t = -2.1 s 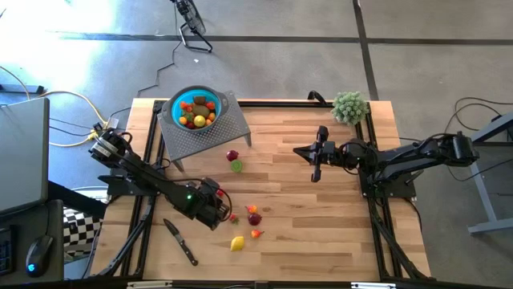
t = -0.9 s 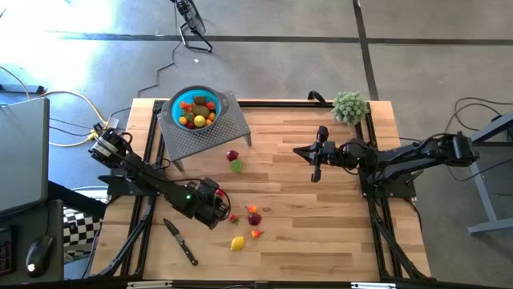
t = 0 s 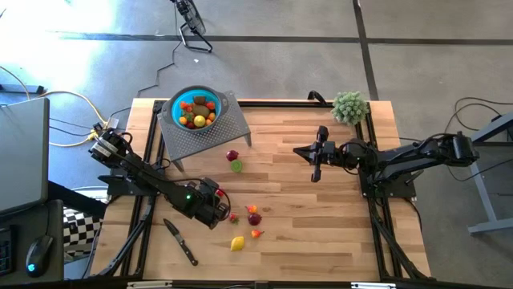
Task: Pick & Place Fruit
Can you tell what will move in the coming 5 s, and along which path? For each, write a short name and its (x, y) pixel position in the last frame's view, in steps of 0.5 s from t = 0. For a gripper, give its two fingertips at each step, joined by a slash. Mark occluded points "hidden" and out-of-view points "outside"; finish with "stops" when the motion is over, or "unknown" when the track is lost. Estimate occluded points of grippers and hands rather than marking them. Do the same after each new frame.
large red strawberry: (219, 193) (220, 194) (221, 194) (222, 193) (222, 181) (219, 162) (214, 132) hidden hidden hidden hidden
robot's left gripper: (216, 196)/(219, 198) (217, 197)/(217, 197) (217, 197)/(217, 197) (222, 198)/(222, 198) (215, 185)/(215, 185) (213, 167)/(214, 167) (208, 138)/(208, 138) (196, 117)/(196, 117) (185, 105)/(185, 105) stops

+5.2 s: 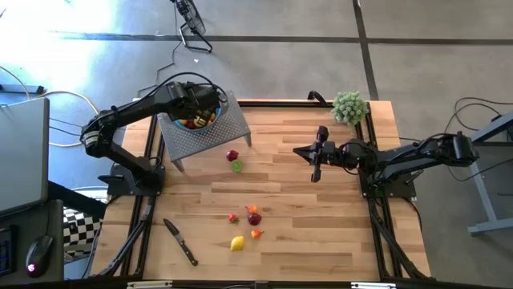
robot's left gripper: (184, 106)/(186, 107) (183, 106)/(187, 108) (188, 111)/(189, 112) (206, 112)/(206, 112) (225, 142)/(225, 142) (228, 161)/(228, 161) (244, 181)/(244, 181) (248, 188)/(248, 188) (243, 214)/(243, 214) (241, 219)/(241, 219) (242, 215)/(239, 225)

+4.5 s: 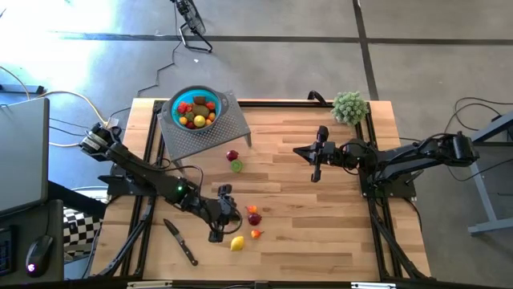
robot's left gripper: (241, 219)/(241, 219) (242, 215)/(239, 225) (240, 216)/(236, 227) (240, 224)/(236, 234) (239, 224)/(235, 234) (239, 223)/(235, 233) (238, 225)/(236, 230) (237, 227)/(237, 228) (237, 226)/(237, 226) (233, 219)/(233, 219) (220, 213)/(220, 213)

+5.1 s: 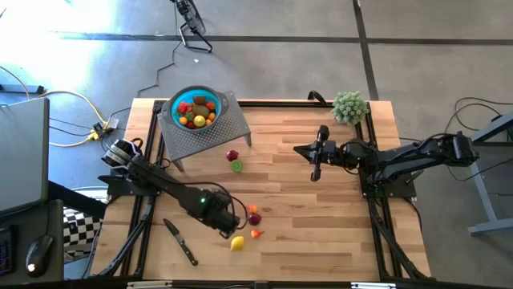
robot's left gripper: (217, 219)/(217, 219) (216, 221)/(216, 221) (217, 206)/(217, 206) (224, 201)/(224, 201) (224, 216)/(224, 216) (218, 229)/(218, 229) (215, 225)/(225, 226) (218, 227)/(229, 227) stops
robot's right gripper: (293, 148)/(293, 148) (293, 148)/(293, 148) (293, 158)/(293, 158) (304, 155)/(304, 155) stops

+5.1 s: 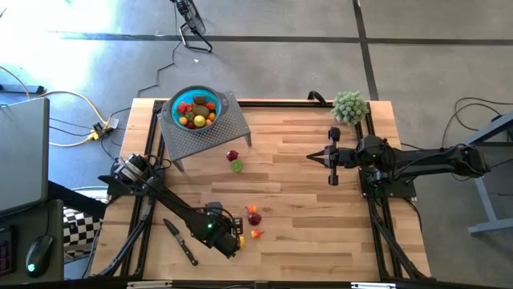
robot's left gripper: (220, 226)/(226, 225) (222, 225)/(224, 225) (223, 226)/(224, 226) (226, 223)/(226, 223) (240, 205)/(240, 205) (239, 172)/(239, 172) (235, 132)/(235, 132) (221, 107)/(221, 107) (211, 106)/(211, 106) (218, 98)/(218, 98) (210, 101)/(210, 101)

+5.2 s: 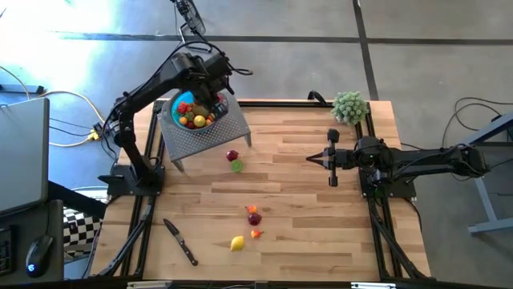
small red strawberry: (219, 98) (252, 106) (248, 116) (239, 119) (219, 97) hidden hidden hidden hidden (212, 108) hidden
robot's left gripper: (212, 105)/(212, 105) (245, 110)/(245, 110) (244, 123)/(244, 123) (229, 123)/(229, 123) (209, 104)/(209, 104) (201, 113)/(201, 113) (203, 111)/(205, 113) (209, 105)/(211, 107) (218, 104)/(219, 105) (248, 99)/(248, 100) (285, 139)/(284, 140)

